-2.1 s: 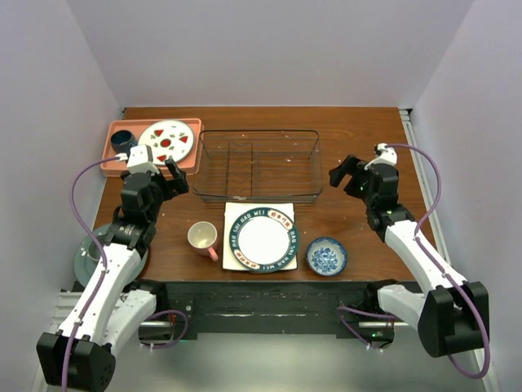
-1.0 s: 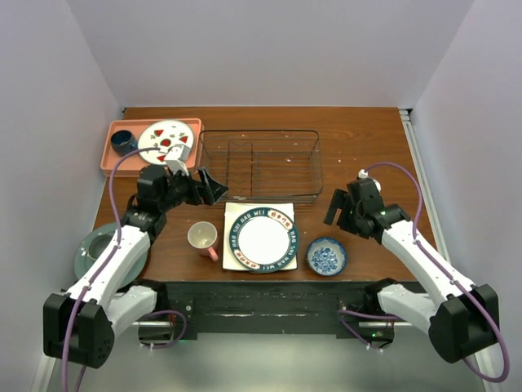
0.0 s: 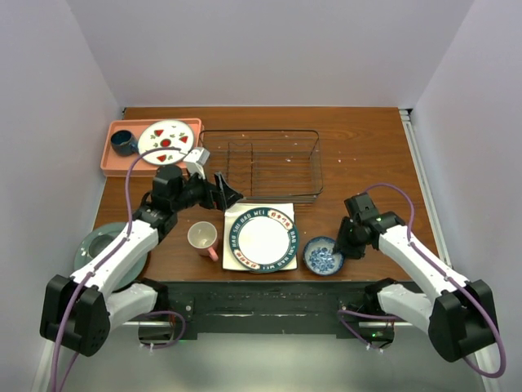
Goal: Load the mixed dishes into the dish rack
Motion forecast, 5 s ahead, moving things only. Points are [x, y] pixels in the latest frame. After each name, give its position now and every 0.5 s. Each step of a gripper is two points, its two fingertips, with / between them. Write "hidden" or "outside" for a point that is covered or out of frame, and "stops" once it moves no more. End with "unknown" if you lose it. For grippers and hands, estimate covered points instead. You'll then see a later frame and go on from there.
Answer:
blue and white floral bowl: [323, 256] [325, 244] [322, 200] [303, 190] [295, 188] [288, 174] [278, 147] [281, 145] [282, 143] [284, 145] [290, 147]
robot's left gripper: [222, 190]/[242, 195] [228, 187]/[246, 194] [247, 181]/[263, 189] [270, 167]/[287, 178] [279, 176]/[289, 182] [279, 171]/[280, 172] [261, 129]/[262, 130] [267, 129]/[268, 130] [273, 130]/[273, 130] [280, 132]/[280, 132] [289, 135]/[289, 135]
robot's right gripper: [333, 252]/[341, 256] [342, 249]/[342, 250] [339, 205]/[339, 205] [316, 192]/[317, 192] [314, 188]/[315, 188] [308, 177]/[315, 177] [313, 161]/[343, 167] [342, 162]/[373, 174] [353, 162]/[382, 175] stops

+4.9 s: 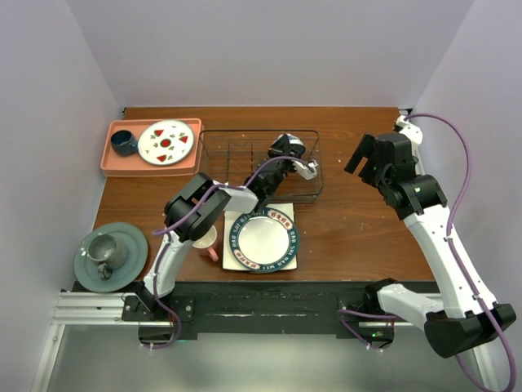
blue and white floral bowl: [289, 147] [293, 146] [287, 149] [287, 151] [287, 156] [286, 165] [285, 170] [285, 179] stops
robot's left gripper: [287, 135]/[287, 136] [291, 135]/[292, 135] [287, 138]/[287, 139] [287, 138]/[287, 139] [289, 142]/[289, 148] [287, 136]/[290, 159] [287, 142]/[291, 168] [288, 145]/[295, 172] [254, 125]/[281, 142] [213, 154]/[242, 161] [182, 215]/[208, 210]
robot's right gripper: [353, 162]/[382, 175] [354, 162]/[383, 175] [356, 161]/[384, 175] [356, 160]/[384, 174] [358, 160]/[387, 175] [358, 162]/[387, 176] [359, 162]/[387, 176] [357, 163]/[385, 177] [323, 180]/[350, 186] [297, 213]/[317, 214] [290, 209]/[311, 210]

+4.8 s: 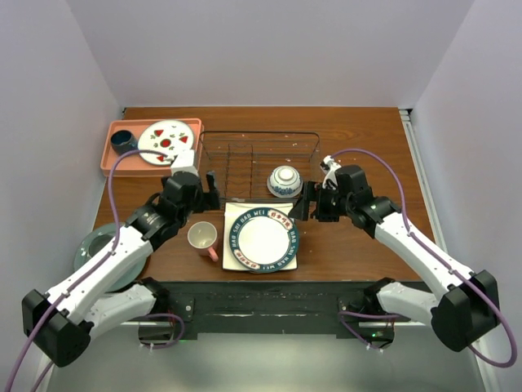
blue and white floral bowl: [285, 181] [285, 181] [285, 181] [285, 181] [284, 181] [281, 177] [278, 173] stops
pink mug: [204, 239] [204, 239] [205, 237] [213, 222] [235, 199] [250, 191] [256, 189] [269, 177] [289, 157] stops
robot's left gripper: [189, 195]/[217, 193] [180, 233]/[203, 226] [192, 240]/[193, 239] [196, 216]/[198, 216] [224, 189]/[225, 189] [240, 182]/[241, 182] [243, 184]/[244, 184] [255, 172]/[256, 173] [282, 146]/[282, 147] [284, 138]/[284, 139] [288, 142]/[287, 143]
robot's right gripper: [289, 214]/[310, 215] [289, 205]/[311, 207] [290, 206]/[312, 208] [293, 197]/[316, 200] [293, 177]/[300, 177] [293, 187]/[295, 187] [286, 180]/[290, 180] [289, 164]/[314, 166] [303, 153]/[322, 149] [312, 170]/[319, 148] [310, 172]/[307, 147]

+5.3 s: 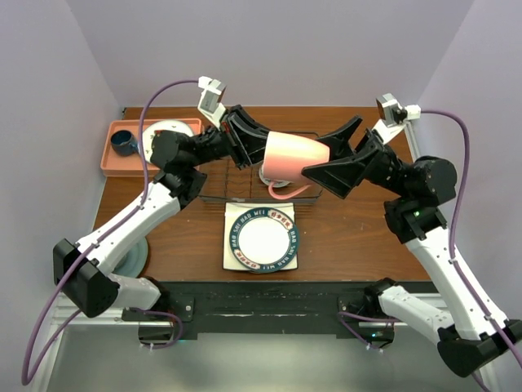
pink mug: [294, 160] [299, 154] [297, 155] [296, 157] [299, 158] [308, 163] [304, 174] [303, 181] [303, 179] stops
robot's left gripper: [292, 141]/[292, 142] [295, 136]/[295, 137] [297, 135]/[297, 136] [284, 133]/[291, 145] [245, 138]/[265, 150] [206, 159]/[235, 165] [203, 171]/[232, 176] [202, 177]/[230, 182] [201, 181]/[230, 185] stops
robot's right gripper: [303, 167]/[299, 144] [298, 159]/[296, 139] [295, 152]/[296, 139] [290, 153]/[295, 146] [292, 153]/[305, 152] [300, 156]/[324, 155] [292, 168]/[316, 164] [293, 175]/[316, 171] [291, 173]/[314, 168] [294, 171]/[317, 166] [293, 169]/[315, 165]

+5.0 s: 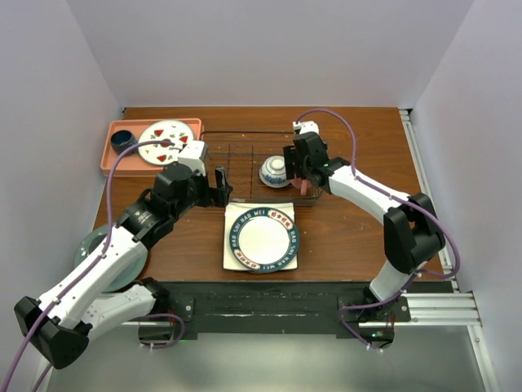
white plate with green lettered rim: [263, 239] [263, 239] [263, 239] [263, 239] [263, 239] [263, 239] [263, 239] [265, 239] [271, 237] [278, 234] [282, 234]
robot's left gripper: [202, 182]/[230, 187] [204, 184]/[232, 189] [204, 184]/[233, 189] [204, 185]/[233, 190] [205, 187]/[233, 192] [217, 210]/[240, 215] [226, 222]/[239, 224] [230, 223]/[241, 225] [229, 223]/[240, 225] [236, 223]/[243, 224] [244, 231]/[246, 231]
robot's right gripper: [293, 169]/[315, 165] [290, 175]/[312, 171] [291, 176]/[313, 172] [291, 174]/[318, 170] [295, 161]/[324, 157] [293, 218]/[313, 215] [291, 230]/[301, 230] [296, 230]/[297, 230] [304, 225]/[304, 225] [310, 221]/[311, 221] [312, 220]/[312, 220]

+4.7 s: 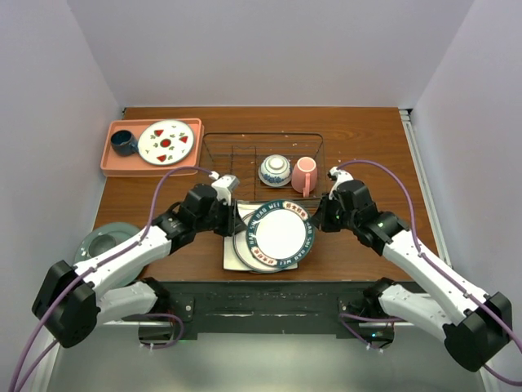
white plate with green lettered rim: [281, 234] [283, 235] [284, 235] [284, 234] [287, 231] [288, 212] [278, 152] [263, 116] [248, 124] [241, 135] [238, 145]
robot's left gripper: [242, 225]/[246, 226] [246, 232]/[246, 232] [248, 231]/[248, 231] [249, 231]/[249, 231] [249, 232]/[250, 232] [235, 222]/[250, 226] [217, 198]/[239, 201] [207, 197]/[230, 198] stops
robot's right gripper: [312, 220]/[312, 220] [312, 219]/[313, 219] [304, 225]/[318, 225] [300, 232]/[312, 233] [305, 225]/[306, 225] [310, 213]/[311, 213] [301, 135]/[302, 135] [274, 102]/[275, 101] [254, 110]/[255, 109] [247, 126]/[247, 125] [242, 132]/[243, 130]

